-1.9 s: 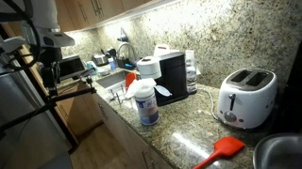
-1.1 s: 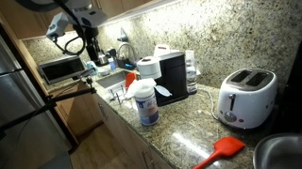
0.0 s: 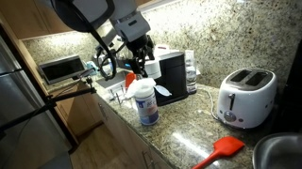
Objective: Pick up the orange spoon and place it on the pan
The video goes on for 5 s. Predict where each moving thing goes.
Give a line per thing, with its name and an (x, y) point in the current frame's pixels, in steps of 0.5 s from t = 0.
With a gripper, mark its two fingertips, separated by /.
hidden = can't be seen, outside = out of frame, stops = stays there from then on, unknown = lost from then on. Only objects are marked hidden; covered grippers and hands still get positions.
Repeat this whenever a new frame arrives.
gripper: (147, 76)/(152, 61) (128, 102)/(134, 87) (121, 118)/(132, 104) (126, 119)/(136, 105) (162, 116)/(155, 106) (188, 129)/(169, 118) (200, 139)/(179, 125) (201, 141)/(179, 127) (211, 159)/(188, 145) (220, 167)/(197, 152) (220, 167)/(199, 152)

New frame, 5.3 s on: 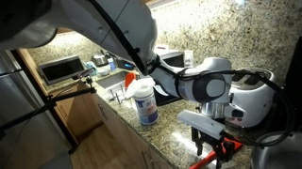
gripper: (218, 167)/(201, 155) outside/(196, 155) (217, 167)/(197, 156) (212, 162)/(205, 158) (212, 161)/(208, 159) (215, 164)/(203, 157) (228, 163)/(204, 150) (224, 163)/(200, 150) (216, 161)/(194, 148) (217, 162)/(194, 149) (218, 165)/(194, 152)

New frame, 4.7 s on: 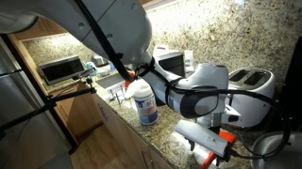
orange spatula spoon: (217, 150) (217, 150) (217, 150) (211, 147) (209, 143) (209, 135) (203, 130) (206, 130) (222, 136) (239, 142) (254, 147)
gripper: (217, 163)/(194, 150) (218, 166)/(194, 153) (218, 165)/(196, 154) (208, 159)/(200, 155) (206, 157)/(202, 155) (214, 141)/(209, 139) (207, 131)/(203, 130) (205, 129)/(201, 126) (221, 128)/(218, 124) (248, 142)/(245, 137) (271, 155)/(268, 148)

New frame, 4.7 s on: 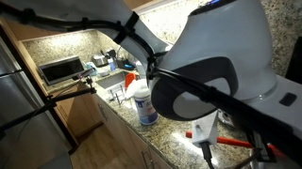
orange spatula spoon: (246, 145) (262, 149) (277, 152) (293, 160) (293, 166) (282, 166) (274, 163) stops
gripper: (262, 152)/(259, 146) (273, 156)/(270, 149) outside/(300, 156) outside outside outside (281, 155)/(264, 127) (242, 152)/(223, 133) (228, 153)/(203, 141) (243, 129)/(209, 121) (244, 126)/(209, 116)

